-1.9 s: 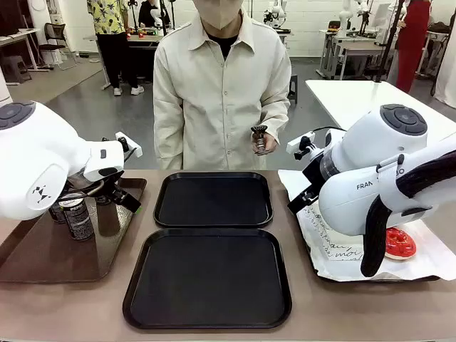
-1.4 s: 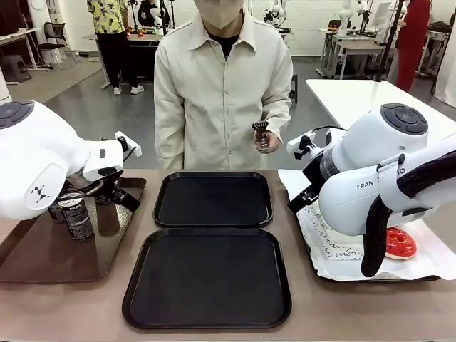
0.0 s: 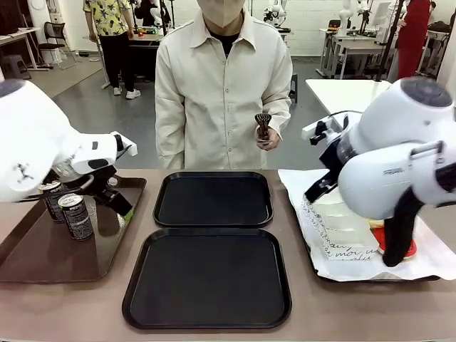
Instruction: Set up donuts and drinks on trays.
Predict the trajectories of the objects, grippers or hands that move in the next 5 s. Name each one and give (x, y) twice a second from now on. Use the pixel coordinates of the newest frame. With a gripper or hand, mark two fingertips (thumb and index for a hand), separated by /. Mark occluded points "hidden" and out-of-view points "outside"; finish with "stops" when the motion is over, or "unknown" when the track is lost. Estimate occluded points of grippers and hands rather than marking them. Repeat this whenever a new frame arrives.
chocolate glazed donut: hidden (358, 189) (358, 189) (358, 189) (358, 189) (358, 189) (358, 189) (358, 189) (358, 189) (359, 185) (360, 162)
metal tongs: (264, 129) (264, 128) (262, 129) (260, 132) (257, 134) (256, 136) (263, 139) (302, 147) (343, 157) (376, 163) (368, 149)
hand on the right: (262, 130)/(258, 144) (263, 129)/(259, 143) (263, 130)/(259, 145) (263, 132)/(259, 147) (262, 134)/(259, 149) (262, 135)/(260, 150) (270, 136)/(270, 151) (308, 137)/(311, 151) (347, 144)/(354, 157) (379, 148)/(387, 160) (370, 141)/(374, 150)
robot's left gripper: (130, 216)/(107, 201) (96, 209)/(73, 194) (90, 204)/(66, 188) (91, 198)/(65, 193) (69, 169)/(55, 192) outside outside outside outside outside outside
robot's right gripper: (334, 185)/(308, 201) (386, 183)/(357, 204) (387, 190)/(360, 212) (388, 198)/(359, 211) (441, 212)/(419, 189) outside outside outside stops

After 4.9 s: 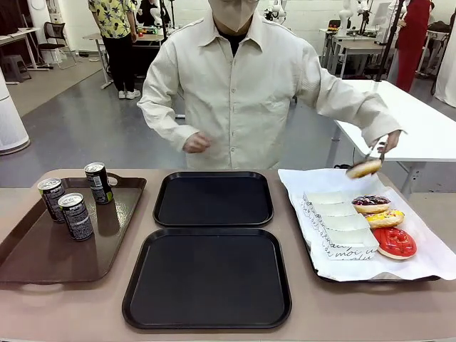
black Pepsi can: (76, 217) (76, 217) (76, 217) (76, 217) (76, 217) (76, 217) (76, 217) (76, 217) (76, 217) (76, 217) (70, 204)
chocolate glazed donut: (364, 168) (346, 138) (326, 126) (280, 123) (221, 139) (214, 151) (231, 179) (246, 202) stops
white paper box with script: (326, 202) (326, 202) (287, 178) (245, 162) (216, 160) (215, 162) (233, 189) (244, 207) stops
metal tongs: (375, 152) (338, 137) (323, 128) (289, 127) (248, 136) (249, 133) (277, 122) (286, 119) (272, 123) (264, 126) (267, 129)
hand on the left: (212, 139)/(209, 145) (301, 180)/(304, 192) (267, 163)/(271, 179) (229, 150)/(233, 168) (201, 146)/(204, 161) (200, 148)/(202, 162) (218, 175)/(220, 189) (227, 195)/(225, 209) outside outside outside
hand on the right: (378, 143)/(383, 152) (334, 134)/(338, 144) (320, 124)/(324, 135) (295, 122)/(296, 134) (264, 129)/(261, 142) (261, 128)/(259, 143) (280, 125)/(276, 140) (284, 123)/(280, 138) (272, 127)/(268, 142) (264, 130)/(260, 145) (268, 131)/(266, 146)
robot's left gripper: outside (34, 146)/(2, 168) (58, 177)/(18, 183) (62, 182)/(23, 187) (68, 183)/(30, 188) (80, 192)/(43, 193) (89, 199)/(53, 200) (91, 206)/(54, 208) (89, 213)/(60, 215) (88, 214)/(69, 216) (86, 210)/(63, 212)

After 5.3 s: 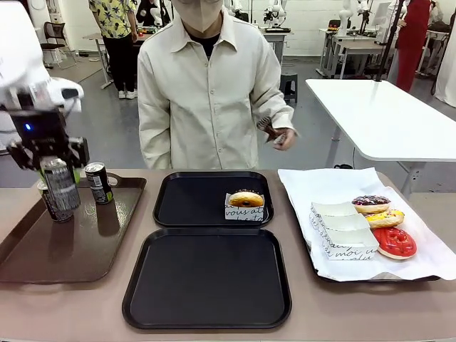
black Pepsi can: (61, 185) (87, 183) (112, 181) (128, 181) (103, 189) (83, 196) (85, 199) (129, 200) (111, 207) (79, 215) (61, 218)
chocolate donut with sprinkles: (370, 204) (370, 203) (369, 202) (367, 196) (354, 169) (337, 144) (306, 122) (226, 133) (222, 182) (236, 240) (247, 287)
white paper box with script: (334, 214) (334, 214) (334, 214) (334, 214) (333, 214) (318, 202) (250, 144) (216, 154) (221, 199) (235, 253) (246, 296)
metal tongs: (272, 131) (310, 146) (347, 162) (374, 171) (357, 154) (340, 138) (317, 123) (261, 126) (265, 125) (284, 122) (296, 120)
hand on the left: outside outside outside (219, 153)/(216, 160) (273, 179)/(268, 187) (302, 189)/(298, 199) (232, 135)/(232, 150) (201, 138)/(201, 152) (205, 179)/(204, 195) (218, 230)/(216, 249) (229, 271)/(226, 292)
hand on the right: (276, 132)/(275, 147) (309, 143)/(313, 154) (342, 154)/(352, 161) (366, 160)/(379, 164) (350, 146)/(362, 150) (335, 132)/(344, 138) (323, 118)/(326, 130) (269, 122)/(269, 133) (272, 122)/(272, 133) (289, 120)/(290, 132) (299, 119)/(302, 133)
robot's left gripper: (76, 180)/(51, 182) (69, 167)/(42, 168) (86, 169)/(61, 169) (159, 180)/(138, 178) (165, 196)/(145, 193) (99, 195)/(78, 191) (102, 198)/(80, 194) (140, 200)/(121, 195) (175, 198)/(157, 193) (123, 215)/(108, 209) (69, 221)/(58, 211)

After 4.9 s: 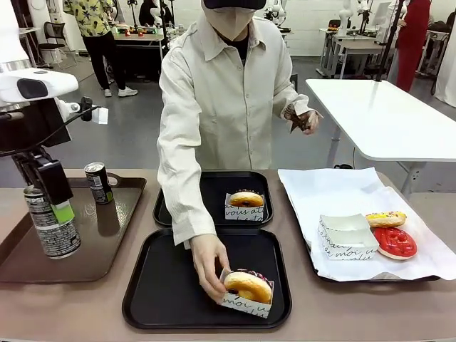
black Pepsi can: (53, 222) (93, 205) (133, 188) (166, 177) (174, 195) stops
yellow glazed donut: (385, 219) (385, 219) (385, 219) (385, 219) (385, 219) (385, 219) (385, 219) (381, 213) (360, 184) (340, 154) (326, 135)
white paper box with script: (343, 229) (343, 229) (343, 229) (343, 229) (343, 229) (343, 229) (343, 229) (343, 229) (343, 229) (343, 229) (321, 209)
metal tongs: (299, 120) (281, 122) (263, 125) (254, 123) (256, 126) (312, 146) (391, 176) (404, 192) (370, 174) (336, 156) (319, 145)
hand on the left: (229, 271)/(226, 292) outside outside outside outside outside outside outside outside (255, 145)/(249, 152) (251, 142)/(246, 151)
hand on the right: (302, 118)/(305, 132) (288, 123)/(288, 137) (274, 128)/(271, 142) (266, 126)/(263, 140) (268, 128)/(265, 142) (318, 138)/(324, 150) (394, 157)/(410, 170) (410, 169)/(424, 185) (371, 161)/(381, 174) (333, 153)/(338, 163) (315, 147)/(316, 156)
robot's left gripper: (67, 221)/(55, 212) (85, 214)/(73, 204) (147, 189)/(131, 182) (178, 178)/(161, 173) (186, 195)/(170, 190) (187, 195)/(168, 189) (183, 184)/(156, 175) (166, 178)/(134, 170) (168, 180)/(136, 173) (158, 173)/(125, 167) (67, 150)/(29, 148)

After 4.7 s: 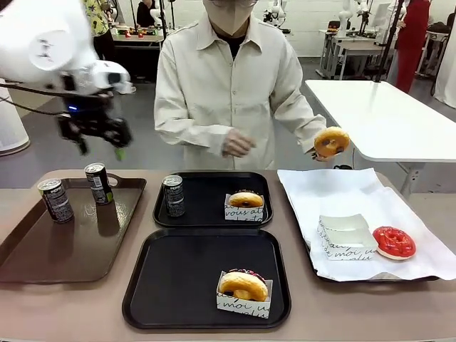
black Pepsi can: (56, 200) (56, 200) (56, 200) (56, 200) (56, 200) (56, 200) (56, 200) (56, 200) (56, 200) (50, 198) (37, 192)
yellow glazed donut: (331, 142) (322, 131) (314, 120) (284, 124) (241, 137) (225, 158) (241, 178) stops
white paper box with script: (343, 229) (306, 196) (268, 163) (243, 152) (227, 154) (227, 167) (241, 185) stops
metal tongs: (323, 149) (317, 143) (310, 137) (292, 134) (266, 134) (267, 127) (291, 118) (281, 121) (267, 124) (282, 134) (322, 164)
hand on the left: (255, 145)/(249, 152) (248, 140)/(244, 151) (240, 135)/(240, 150) (228, 135)/(229, 151) (212, 138)/(213, 152) (214, 154)/(214, 165) (225, 165)/(223, 174) (218, 152)/(214, 160) outside outside outside
hand on the right: (318, 150)/(321, 159) (313, 145)/(313, 155) (308, 140)/(306, 151) (294, 135)/(291, 147) (274, 130)/(271, 143) (273, 128)/(270, 140) (291, 128)/(286, 140) (282, 131)/(277, 143) (269, 133)/(266, 145) (281, 141)/(280, 152) (315, 162)/(321, 169)
robot's left gripper: (118, 159)/(84, 154) (51, 151)/(10, 151) (48, 151)/(7, 152) (48, 152)/(7, 153) (49, 173)/(10, 175) (59, 182)/(22, 184) (68, 186)/(34, 188) (71, 189)/(37, 191) (72, 194)/(38, 196) (61, 199)/(55, 199) (62, 198)/(54, 199)

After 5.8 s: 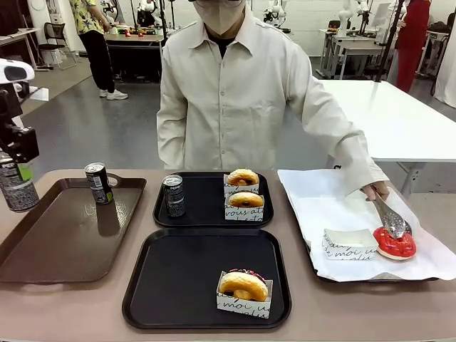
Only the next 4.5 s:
black Pepsi can: (16, 183) (13, 183) (32, 183) (72, 199) (106, 220) (129, 228) (148, 236) (114, 250) (64, 250) (102, 243)
red glazed donut: (394, 243) (390, 231) (360, 192) (336, 162) (315, 133) (226, 122) (225, 141) (249, 229) (246, 239) (245, 241)
white paper box with script: (350, 244) (350, 244) (350, 244) (350, 244) (291, 162) (219, 146) (231, 152) (251, 239) (247, 246) (247, 247)
metal tongs: (386, 212) (385, 203) (355, 170) (336, 148) (313, 127) (259, 115) (267, 109) (315, 100) (308, 102) (288, 109)
hand on the left: outside (205, 125)/(204, 135) (283, 173)/(284, 185) (336, 231)/(340, 252) (275, 158)/(276, 171) (203, 133)/(207, 147) (208, 140)/(215, 155) (232, 214)/(232, 241) (220, 181)/(220, 197) outside
hand on the right: (370, 197)/(385, 197) (370, 190)/(384, 190) (343, 163)/(358, 165) (322, 143)/(335, 143) (309, 125)/(321, 127) (271, 116)/(271, 126) (279, 115)/(280, 126) (316, 105)/(316, 118) (310, 109)/(308, 122) (291, 120)/(286, 133)
robot's left gripper: (28, 180)/(3, 178) (22, 177)/outside (34, 179)/(10, 176) (84, 200)/(63, 194) (116, 220)/(97, 212) (139, 228)/(121, 220) (158, 237)/(141, 228) (131, 250)/(114, 240) (59, 253)/(45, 240) (105, 238)/(91, 224)

